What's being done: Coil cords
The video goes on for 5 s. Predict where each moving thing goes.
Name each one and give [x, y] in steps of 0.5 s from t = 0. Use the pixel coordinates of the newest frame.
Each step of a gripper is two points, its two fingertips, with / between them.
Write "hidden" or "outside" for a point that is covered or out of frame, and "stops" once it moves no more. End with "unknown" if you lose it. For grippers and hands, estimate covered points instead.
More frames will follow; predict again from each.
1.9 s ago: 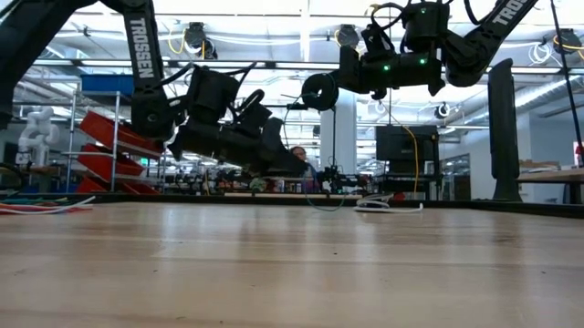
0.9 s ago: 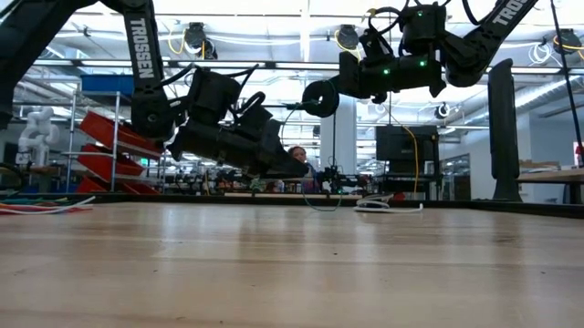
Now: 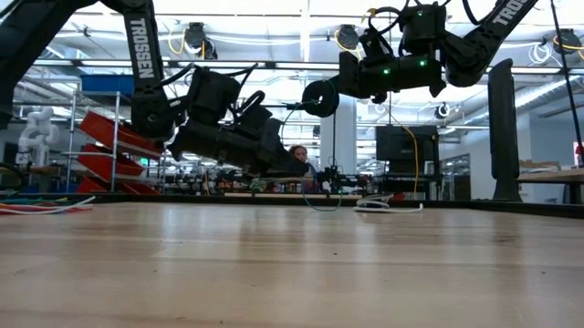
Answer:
robot's left gripper: [305, 173]/[308, 170] [306, 163]/[308, 157] [283, 174]/[287, 171] [284, 178]/[288, 175] [284, 177]/[288, 175] [285, 175]/[289, 173] [285, 174]/[289, 171] [280, 156]/[284, 154] [289, 173]/[297, 168] [286, 168]/[295, 163] [293, 166]/[302, 161]

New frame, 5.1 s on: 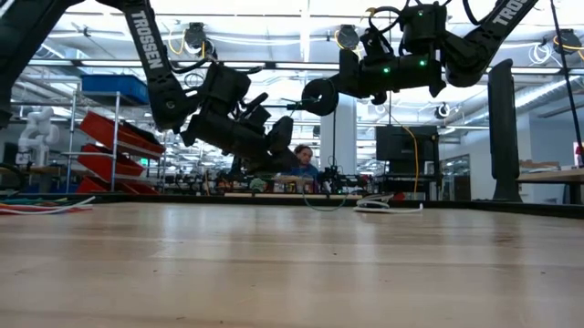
black spool: [319, 97] [319, 96] [319, 96] [321, 96] [321, 96] [321, 96] [320, 96] [319, 93] [319, 91] [317, 80] [315, 77]
thin green cord: [309, 170] [310, 171] [314, 172] [323, 176] [320, 177] [316, 178] [313, 179] [312, 178] [312, 177] [320, 171] [331, 167]
robot's left gripper: [292, 168]/[301, 163] [301, 183]/[302, 183] [307, 183]/[308, 183] [318, 197]/[318, 197] [305, 224]/[305, 224] [256, 156]/[257, 157] [268, 157]/[275, 162] [277, 160]/[287, 166] [280, 166]/[281, 166] [299, 161]/[299, 161] [326, 153]/[326, 153]
robot's right gripper: [324, 86]/[325, 86] [324, 85]/[325, 85] [325, 84]/[325, 84] [326, 85]/[326, 85] [326, 85]/[326, 85] [326, 86]/[326, 86] [326, 85]/[326, 85] [325, 82]/[325, 82] [325, 81]/[325, 81] [322, 72]/[322, 72] [328, 64]/[328, 64]

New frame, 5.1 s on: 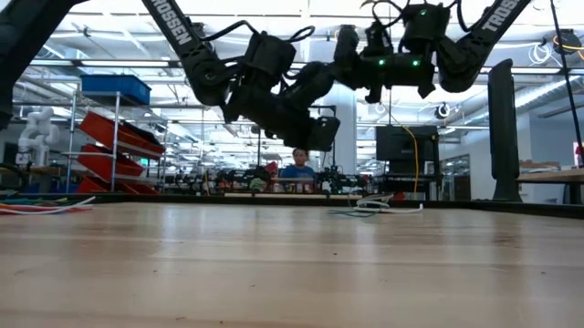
black spool: [315, 79] [311, 91] [304, 117] [302, 126] [300, 131] [300, 121] [303, 98] [310, 72] [317, 46] [320, 38] [319, 41]
thin green cord: [333, 168] [333, 172] [332, 176] [322, 177] [312, 179] [308, 172] [305, 160] [301, 149] [297, 138] [301, 136] [305, 139]
robot's left gripper: [329, 149]/[329, 149] [336, 152]/[336, 152] [330, 122]/[330, 122] [313, 124]/[313, 124] [288, 110]/[288, 110] [284, 119]/[284, 119] [288, 120]/[289, 120] [296, 113]/[299, 113] [290, 111]/[294, 110] [296, 113]/[298, 112] [301, 136]/[305, 135]
robot's right gripper: [325, 69]/[325, 69] [311, 98]/[311, 98] [308, 113]/[308, 113] [306, 117]/[306, 117] [305, 120]/[305, 120] [303, 113]/[303, 113] [304, 81]/[304, 81] [318, 45]/[318, 45] [326, 28]/[326, 28] [327, 27]/[327, 27] [325, 32]/[325, 32]

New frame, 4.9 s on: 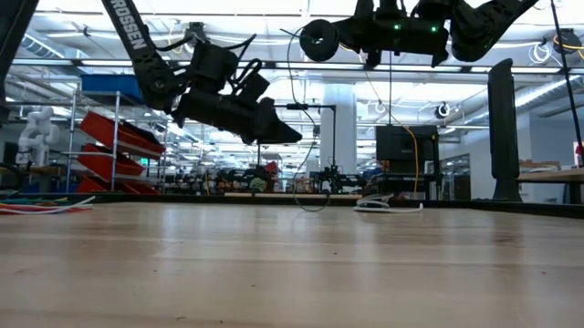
robot's left gripper: [298, 140]/[301, 139] [305, 118]/[310, 118] [299, 121]/[303, 121] [298, 109]/[302, 109] [299, 115]/[302, 115] [302, 113]/[305, 113] [297, 111]/[301, 111] [297, 116]/[301, 116] [295, 115]/[300, 115] [297, 107]/[302, 108] [301, 100]/[304, 100]

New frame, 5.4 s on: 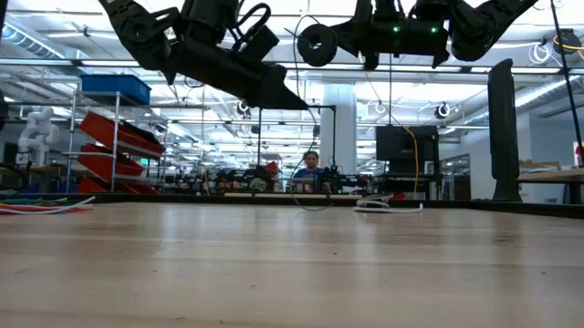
black spool: [317, 45] [317, 46] [317, 45] [317, 45] [316, 39] [313, 29] [304, 35] [279, 66] [276, 79] [281, 110] [283, 122]
thin green cord: [304, 134] [301, 134] [300, 134] [297, 133] [292, 131] [288, 128] [295, 130] [296, 138] [295, 143] [294, 151] [286, 153]
robot's left gripper: [303, 107]/[306, 108] [298, 108]/[303, 109] [298, 110]/[303, 111] [299, 105]/[303, 106] [291, 105]/[291, 105] [287, 117]/[287, 117] [306, 123]/[306, 123] [311, 121]/[311, 121] [310, 125]/[310, 125] [309, 119]/[309, 119] [291, 105]/[291, 105]
robot's right gripper: [323, 36]/[323, 36] [323, 36]/[323, 36] [323, 35]/[323, 35] [322, 35]/[322, 35] [321, 33]/[321, 33] [320, 20]/[320, 20] [314, 28]/[314, 28] [289, 59]/[289, 59] [289, 71]/[289, 71] [292, 102]/[292, 102] [286, 108]/[286, 108]

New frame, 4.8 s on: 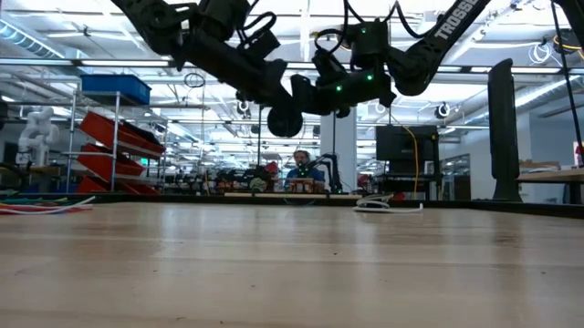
black spool: [285, 120] [280, 125] [291, 114] [303, 81] [300, 53] [306, 42] [307, 58] [304, 78] [303, 68] [314, 46] [318, 30]
thin green cord: [292, 153] [276, 153] [275, 149] [280, 140] [278, 135] [288, 131] [294, 132] [292, 133] [281, 139] [284, 138] [296, 127]
robot's left gripper: [300, 106]/[300, 106] [289, 107]/[289, 107] [274, 126]/[274, 126] [285, 112]/[285, 112] [277, 133]/[277, 133] [298, 128]/[298, 128] [313, 117]/[313, 117] [298, 127]/[298, 127] [280, 141]/[280, 141] [279, 143]/[279, 143] [295, 125]/[295, 125]
robot's right gripper: [290, 108]/[290, 108] [283, 111]/[283, 111] [290, 111]/[290, 111] [304, 74]/[304, 74] [301, 45]/[301, 45] [314, 29]/[314, 29] [318, 43]/[318, 43] [309, 66]/[309, 66] [309, 58]/[309, 58] [319, 37]/[319, 37] [327, 21]/[327, 21]

